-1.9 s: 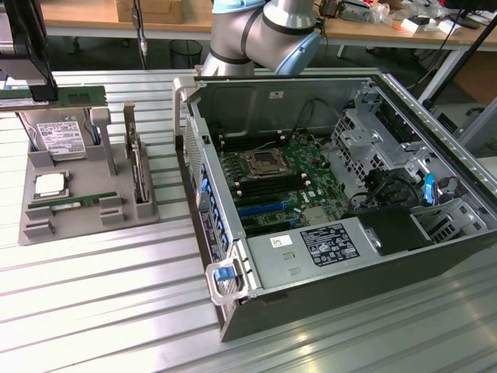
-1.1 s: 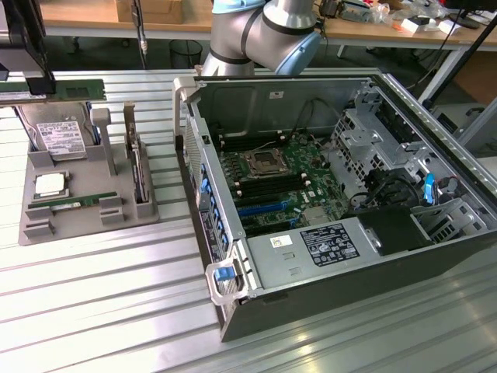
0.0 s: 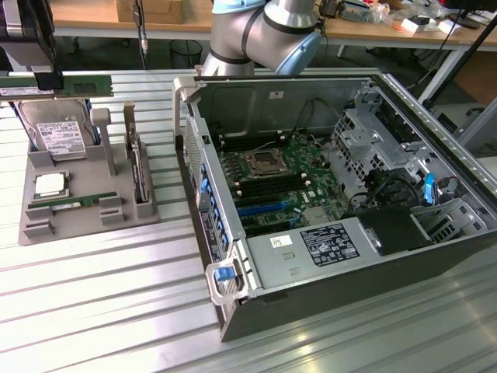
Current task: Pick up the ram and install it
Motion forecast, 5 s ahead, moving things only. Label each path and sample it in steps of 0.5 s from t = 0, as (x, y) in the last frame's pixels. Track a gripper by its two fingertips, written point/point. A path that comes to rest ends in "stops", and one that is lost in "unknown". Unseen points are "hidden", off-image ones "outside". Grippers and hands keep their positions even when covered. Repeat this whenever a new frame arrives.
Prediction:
green RAM stick: (46, 87) (47, 88) (50, 88) (51, 88) (52, 89) (53, 89) (54, 89) (55, 89) stops
gripper: (54, 85)/(54, 87) (56, 85)/(56, 87) (58, 86)/(58, 88) (60, 86)/(60, 88) (61, 86)/(61, 88) (62, 86)/(62, 88) (64, 87)/(64, 88) (65, 87)/(65, 89) (66, 87)/(66, 89) stops

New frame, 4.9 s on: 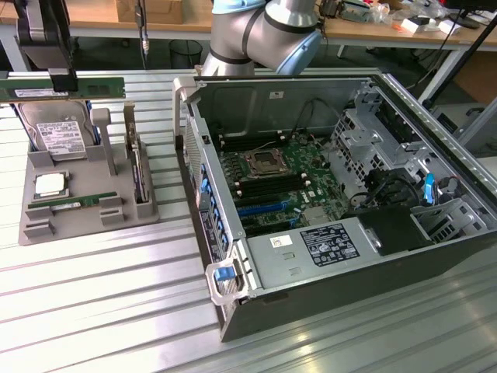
green RAM stick: (57, 89) (60, 90) (63, 90) (66, 90) (68, 90) (70, 90) (72, 91) (74, 91) (76, 91) (78, 91) (81, 91)
gripper: (68, 87)/(68, 89) (72, 87)/(72, 89) (75, 87)/(75, 89) (78, 87)/(79, 89) (81, 88)/(82, 90) (84, 88)/(85, 90) (87, 88)/(87, 90) (88, 88)/(88, 90) (90, 88)/(90, 90) (92, 89)/(92, 91) (94, 89)/(94, 91)

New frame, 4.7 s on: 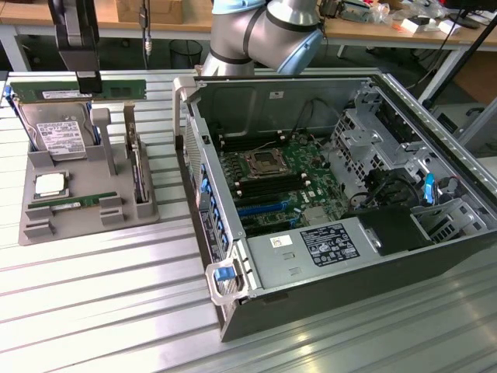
green RAM stick: (79, 91) (82, 91) (84, 92) (85, 92) (87, 92) (89, 92) (90, 93) (92, 93) (93, 93) (95, 93) (101, 93)
gripper: (93, 89)/(93, 91) (95, 89)/(95, 91) (97, 89)/(97, 91) (99, 90)/(99, 92) (100, 90)/(100, 92) (101, 90)/(101, 92) (102, 91)/(102, 92) (104, 91)/(104, 93) (104, 91)/(105, 93) (107, 91)/(107, 93) (113, 90)/(113, 92)

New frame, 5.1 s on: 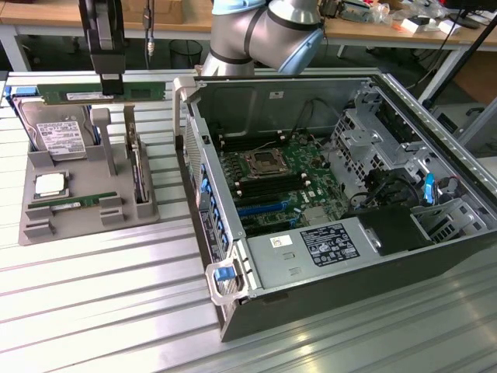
green RAM stick: (102, 93) (106, 93) (110, 93) (116, 92) (119, 92) (123, 92) (127, 92) (130, 92) (132, 92) (134, 92) (137, 92)
gripper: (114, 90)/(115, 92) (119, 90)/(120, 92) (123, 90)/(124, 92) (128, 90)/(128, 92) (130, 90)/(131, 92) (135, 90)/(135, 91) (138, 89)/(138, 91) (141, 89)/(141, 91) (144, 89)/(144, 91) (145, 89)/(146, 91) (148, 89)/(148, 91)

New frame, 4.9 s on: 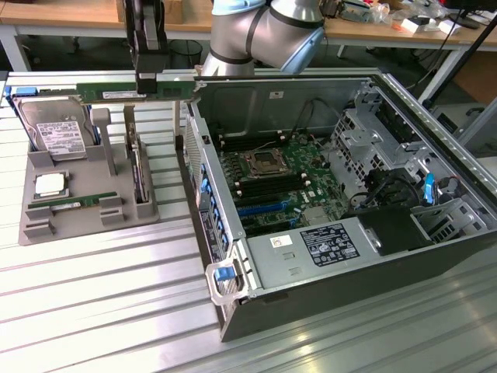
green RAM stick: (136, 92) (139, 92) (142, 92) (146, 92) (149, 92) (152, 92) (156, 91) (158, 91) (162, 91) (164, 91) (167, 91)
gripper: (147, 89)/(148, 91) (150, 89)/(150, 91) (154, 89)/(154, 91) (156, 89)/(157, 91) (159, 89)/(160, 90) (163, 89)/(163, 90) (166, 88)/(166, 90) (169, 88)/(169, 90) (172, 88)/(172, 90) (174, 88)/(175, 90) (176, 88)/(177, 90)

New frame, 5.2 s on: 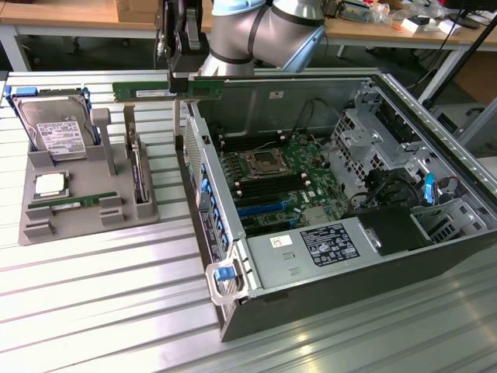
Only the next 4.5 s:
green RAM stick: (168, 91) (171, 91) (174, 91) (177, 91) (179, 91) (182, 90) (185, 90) (188, 90) (191, 90) (193, 90)
gripper: (177, 88)/(178, 90) (180, 88)/(180, 90) (183, 88)/(183, 90) (186, 88)/(186, 89) (188, 88)/(189, 89) (191, 87)/(192, 89) (193, 87)/(194, 89) (196, 87)/(197, 89) (199, 87)/(200, 89) (203, 87)/(204, 89)

